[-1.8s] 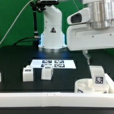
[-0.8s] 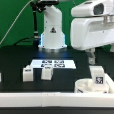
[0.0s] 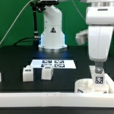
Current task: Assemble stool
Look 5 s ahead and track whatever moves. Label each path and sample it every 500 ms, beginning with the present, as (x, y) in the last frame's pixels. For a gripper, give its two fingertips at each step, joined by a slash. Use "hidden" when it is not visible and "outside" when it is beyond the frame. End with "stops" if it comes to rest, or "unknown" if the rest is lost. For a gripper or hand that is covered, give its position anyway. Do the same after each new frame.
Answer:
white tagged stool leg: (98, 79) (98, 79) (98, 79) (99, 80) (101, 80) (103, 80) (105, 80) stops
gripper: (99, 70)/(101, 63) (99, 76)/(100, 68) (99, 74)/(100, 70) (96, 74)/(104, 71) (95, 73)/(106, 72) (97, 72)/(110, 73) (100, 71)/(110, 74) (101, 71)/(112, 74) (101, 65)/outside (101, 67)/outside (104, 68)/outside

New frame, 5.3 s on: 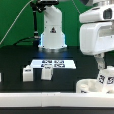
white tagged stool leg: (105, 80) (105, 80) (105, 80) (104, 80) (101, 81) (99, 81) (98, 81) (98, 82) (97, 82) (93, 82) (90, 82)
round white stool seat: (94, 88) (94, 88) (94, 88) (93, 88) (91, 88) (90, 88) (90, 88) (91, 88) (93, 87) (93, 88) (92, 88)
gripper: (104, 68)/outside (107, 70)/(105, 65) (113, 74)/(101, 69) (109, 75)/(98, 71) (103, 74)/(96, 71) (95, 74)/(94, 71) (91, 74)/(96, 71) (91, 73)/(99, 72) (90, 73)/(102, 72) (88, 73)/(101, 72) (83, 71)/(104, 70)

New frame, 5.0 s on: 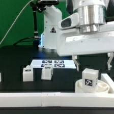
gripper: (83, 71)/(104, 70) (64, 60)/(87, 59) (65, 61)/(88, 59) (46, 61)/(68, 60) (34, 68)/(54, 68) (36, 69)/(56, 69) (38, 67)/(56, 68) (39, 68)/(56, 68) (40, 67)/(58, 67) (42, 70)/(59, 70) (41, 72)/(59, 72)

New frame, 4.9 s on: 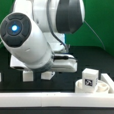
white tagged stool leg: (48, 72) (48, 72) (48, 72) (48, 72) (49, 72) (49, 72) (48, 72) (48, 72) (55, 66) (59, 62) (63, 62)
gripper: (42, 71)/(59, 72) (42, 73)/(57, 74) (48, 74)/(51, 75) (50, 74)/(51, 74) (43, 71)/(51, 72) (37, 70)/(54, 73) (37, 70)/(53, 73) (41, 72)/(54, 74) (44, 73)/(53, 74) (54, 62)/(64, 63) (55, 64)/(65, 65)

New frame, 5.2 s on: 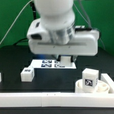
white tagged stool leg: (66, 61) (71, 65) (80, 62) (89, 59) (98, 56) (102, 59) (104, 63) (104, 67) (104, 70) (104, 70) (105, 70)
gripper: (60, 61)/(70, 61) (63, 62)/(73, 62) (72, 50)/(83, 49) (86, 48)/(97, 47) (92, 47)/(104, 46) (98, 49)/(110, 49) (101, 53)/(113, 52) (99, 57)/(111, 57) (99, 60)/(110, 59) (100, 60)/(112, 60) (100, 60)/(112, 60)

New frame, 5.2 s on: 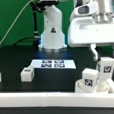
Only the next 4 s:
white tagged stool leg: (105, 70) (105, 70) (105, 70) (105, 72) (105, 75) stops
gripper: (100, 60)/(112, 59) (101, 58)/(112, 57) (100, 61)/(111, 60) (99, 64)/(110, 63) (99, 64)/(110, 64) (94, 63)/outside (94, 59)/outside (93, 63)/outside (94, 64)/outside

